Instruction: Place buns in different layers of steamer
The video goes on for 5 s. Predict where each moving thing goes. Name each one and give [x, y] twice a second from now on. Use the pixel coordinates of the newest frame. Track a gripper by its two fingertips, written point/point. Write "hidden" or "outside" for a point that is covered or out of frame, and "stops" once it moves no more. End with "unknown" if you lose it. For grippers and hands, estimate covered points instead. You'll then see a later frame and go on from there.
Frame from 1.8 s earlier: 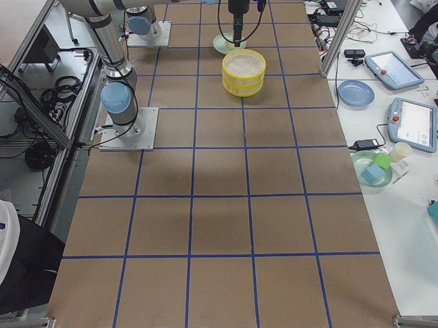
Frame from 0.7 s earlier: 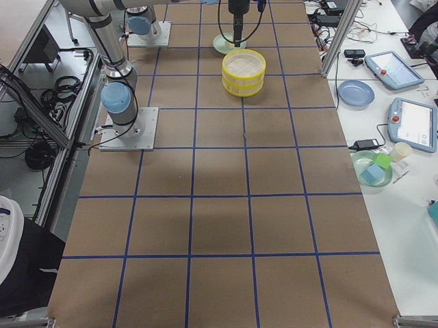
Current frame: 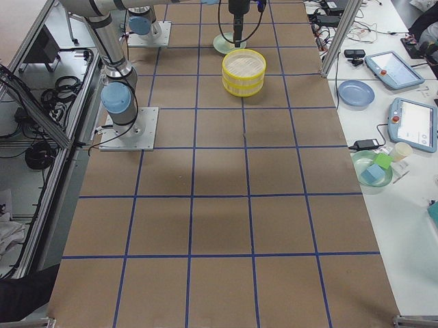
yellow steamer upper layer: [244, 68] [244, 68] [244, 68] [244, 68] [244, 68] [244, 70] [246, 75] [248, 81] [247, 90] stops
robot's left gripper: [230, 5]/[233, 13] [229, 21]/[233, 30] [227, 32]/[232, 41] [227, 39]/[230, 46] [228, 43]/[229, 44] [234, 36]/[235, 36] [241, 25]/[241, 26] [241, 21]/[241, 22] [242, 34]/[243, 34] [245, 54]/[246, 54] [244, 66]/[246, 66]
robot's right gripper: [238, 34]/[238, 47] [237, 37]/[236, 49] [237, 57]/[237, 69] [246, 76]/[246, 88] [248, 76]/[248, 88] [248, 80]/[248, 87] [248, 81]/[248, 82] [248, 92]/[248, 94] [249, 103]/[249, 105] stops

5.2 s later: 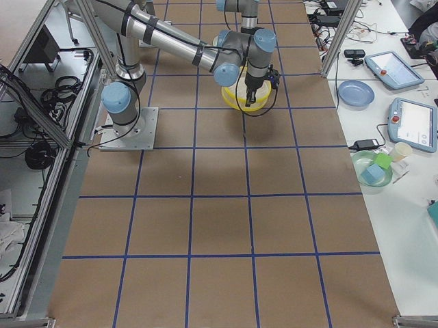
yellow steamer upper layer: [246, 92] [246, 88] [247, 78] [249, 69] stops
robot's left gripper: [242, 65]/[248, 67] [242, 53]/[253, 56] [243, 26]/[250, 33] [236, 12]/[239, 22] [231, 22]/[232, 31] [236, 27]/[236, 35] [239, 30]/[238, 39] [237, 31]/[236, 40] [236, 35]/[235, 40] [237, 35]/[237, 36] [241, 32]/[241, 33]
robot's right gripper: [248, 104]/[248, 105] [248, 101]/[248, 102] [246, 85]/[246, 86] [248, 80]/[248, 81] [248, 81]/[248, 82] [247, 83]/[246, 84] [245, 84]/[245, 85] [246, 71]/[245, 79] [239, 35]/[238, 46] [235, 29]/[235, 42] [239, 27]/[239, 40]

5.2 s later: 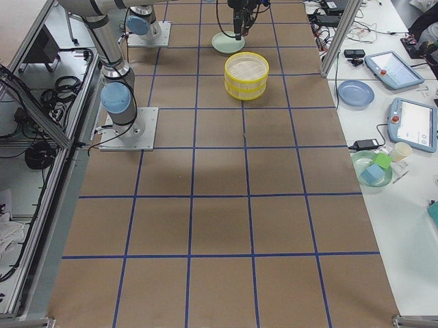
robot's left gripper: [244, 31]/[245, 32] [247, 38]/[248, 38] [244, 48]/[246, 48] [242, 52]/[248, 53] [244, 41]/[254, 42] [244, 16]/[247, 23] outside outside stops

